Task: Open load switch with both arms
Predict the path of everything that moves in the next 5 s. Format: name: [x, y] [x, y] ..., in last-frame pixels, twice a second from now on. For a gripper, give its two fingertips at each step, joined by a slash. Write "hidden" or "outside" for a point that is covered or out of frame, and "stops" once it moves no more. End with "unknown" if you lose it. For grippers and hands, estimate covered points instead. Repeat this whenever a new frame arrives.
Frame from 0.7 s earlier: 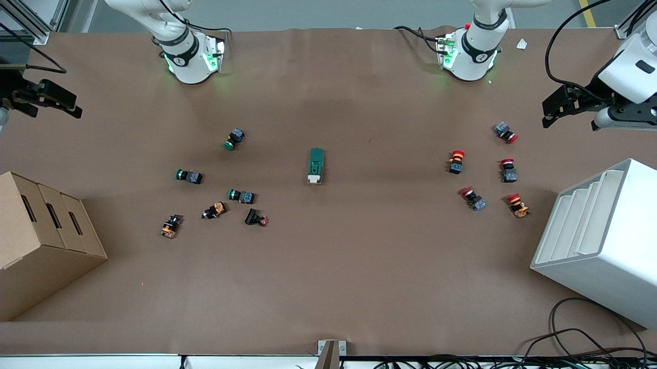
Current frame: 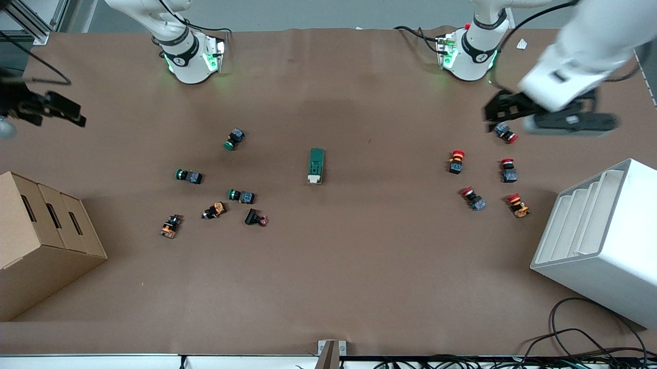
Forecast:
robot's left gripper: [489, 130]/[533, 131] [378, 149]/[414, 147] [324, 149]/[354, 143] [310, 147]/[336, 141] [304, 149]/[328, 148] [308, 156]/[332, 156] [307, 155]/[332, 155] [307, 155]/[332, 155] [308, 155]/[332, 155] [308, 155]/[332, 155] [303, 148]/[328, 145]
robot's right gripper: [43, 123]/[84, 124] [96, 156]/[132, 163] [189, 165]/[213, 187] [265, 177]/[275, 205] [293, 172]/[300, 197] [304, 158]/[311, 183] [306, 140]/[314, 165] [307, 134]/[317, 159] [306, 131]/[316, 155] [281, 151]/[297, 174] [193, 205]/[220, 222]

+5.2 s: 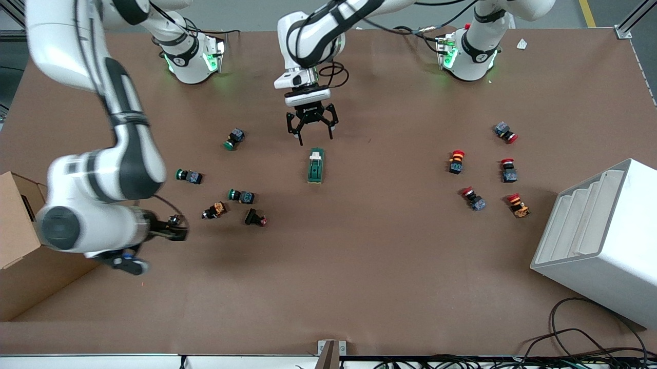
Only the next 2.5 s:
robot's left gripper: [303, 145]/[330, 139] [341, 161]/[372, 147] [445, 178]/[483, 165] [521, 154]/[565, 148] [533, 119]/[577, 121] [536, 115]/[580, 117]
robot's right gripper: [153, 218]/[184, 229] [65, 213]/[102, 214] [41, 195]/[81, 197] [28, 186]/[70, 187] [20, 177]/[64, 179] [26, 171]/[68, 172]

